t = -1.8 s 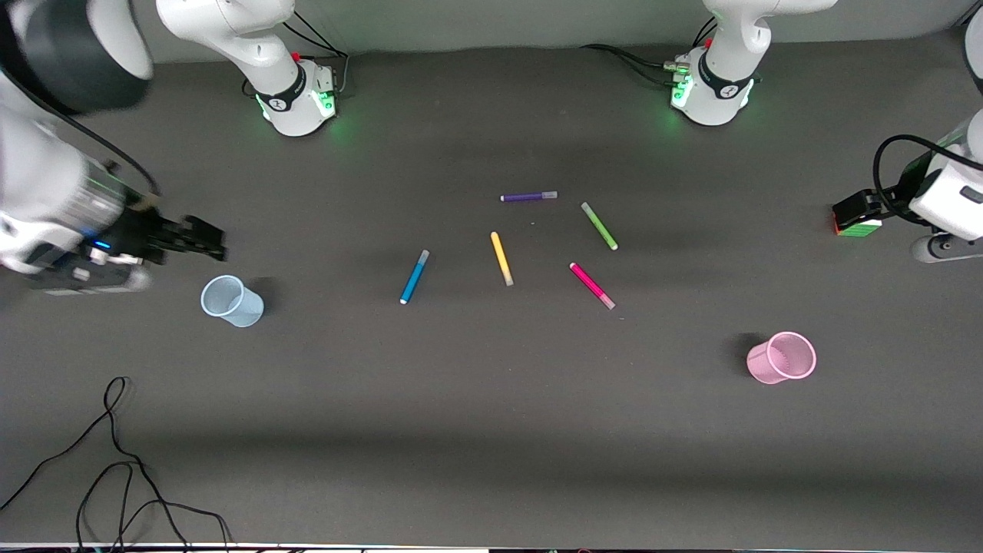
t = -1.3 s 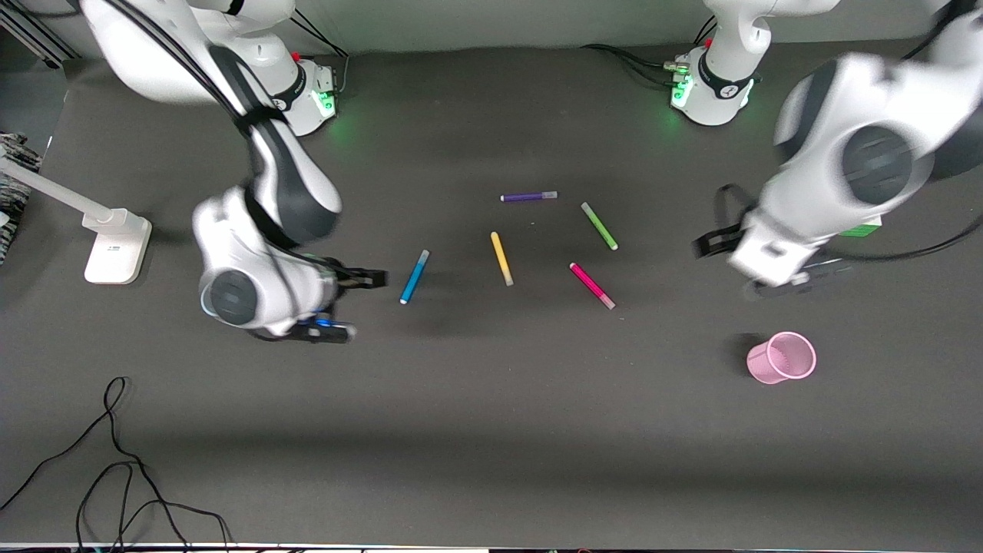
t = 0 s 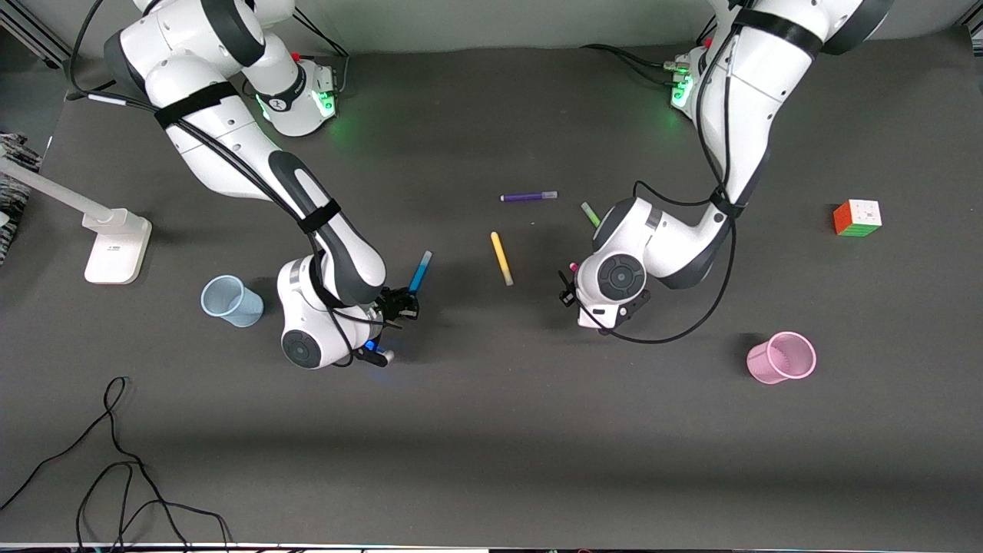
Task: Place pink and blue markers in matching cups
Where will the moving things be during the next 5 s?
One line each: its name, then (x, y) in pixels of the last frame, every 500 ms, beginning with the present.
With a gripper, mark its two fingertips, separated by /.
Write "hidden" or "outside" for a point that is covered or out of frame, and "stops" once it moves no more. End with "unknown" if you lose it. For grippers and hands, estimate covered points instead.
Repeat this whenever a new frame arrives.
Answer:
blue marker: (416, 276) (378, 290) (339, 303) (250, 306) (195, 307) (203, 305) (224, 304) stops
pink marker: (591, 286) (596, 286) (603, 286) (719, 298) (778, 315) (777, 326) (746, 317) (734, 309) stops
robot's left gripper: (569, 288)/(590, 270) (575, 280)/(583, 273) (591, 278)/(598, 272) (697, 283)/(707, 277) (771, 306)/(779, 301) (774, 312)/(780, 307) (772, 320)/(793, 307) (757, 319)/(791, 304) (715, 293)/(753, 281) (705, 281)/(737, 269) (707, 281)/(731, 272)
robot's right gripper: (407, 291)/(413, 293) (400, 299)/(406, 301) (321, 317)/(329, 319) (220, 328)/(229, 328) (173, 307)/(182, 307) (186, 313)/(195, 312) (189, 308)/(212, 306) (156, 296)/(205, 290) (133, 262)/(190, 257) (119, 223)/(183, 215) (119, 225)/(182, 217)

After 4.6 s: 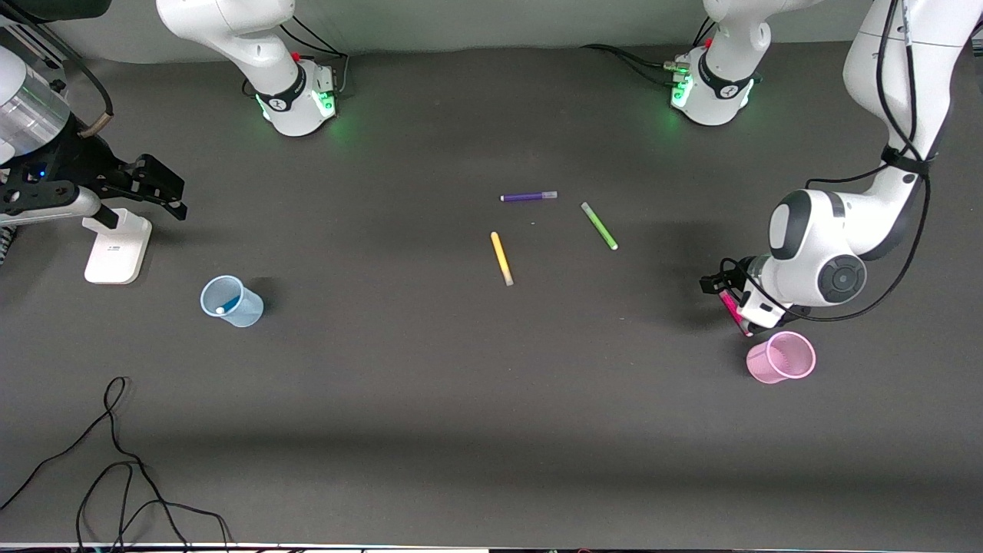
pink marker: (736, 313) (736, 313) (735, 310) (749, 300) (785, 317) (821, 336) (807, 344) (797, 343) (787, 343) (783, 346) (780, 350)
robot's left gripper: (704, 281)/(736, 269) (708, 281)/(730, 273) (708, 284)/(725, 278) (725, 270)/(731, 268) (780, 248)/(788, 245) (802, 299)/(808, 295) (790, 308)/(795, 304) (779, 310)/(783, 306) (773, 311)/(777, 306) (766, 320)/(785, 300) (786, 307)/(829, 290)
robot's right gripper: (119, 224)/(182, 216) (118, 224)/(181, 216) (108, 219)/(173, 211) (102, 220)/(167, 212) (107, 212)/(171, 205) (113, 211)/(176, 204) (113, 209)/(176, 202) (112, 207)/(176, 200) (108, 207)/(172, 199) stops

